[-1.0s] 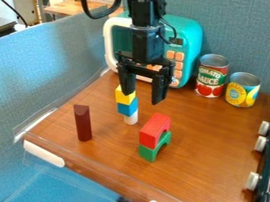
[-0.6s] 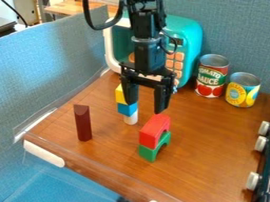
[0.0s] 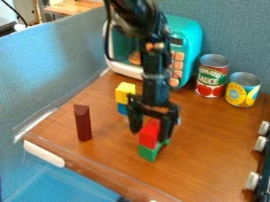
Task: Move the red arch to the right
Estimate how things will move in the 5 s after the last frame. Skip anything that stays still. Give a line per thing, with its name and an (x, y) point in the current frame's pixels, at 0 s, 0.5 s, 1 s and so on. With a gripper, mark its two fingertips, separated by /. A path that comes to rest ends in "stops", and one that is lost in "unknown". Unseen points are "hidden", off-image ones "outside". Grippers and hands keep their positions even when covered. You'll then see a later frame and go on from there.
red arch block: (154, 130) (155, 130) (160, 129) (165, 128) (170, 127) (174, 145) (176, 156) (185, 162) stops
robot gripper: (136, 132)/(163, 141) (139, 135)/(166, 144) (146, 138)/(173, 142) (153, 141)/(179, 139) (161, 145)/(185, 137) (172, 163)/(189, 152) (177, 175)/(192, 162) (186, 181)/(201, 166) (182, 183)/(200, 164) (165, 168)/(190, 152) (143, 142)/(174, 136)

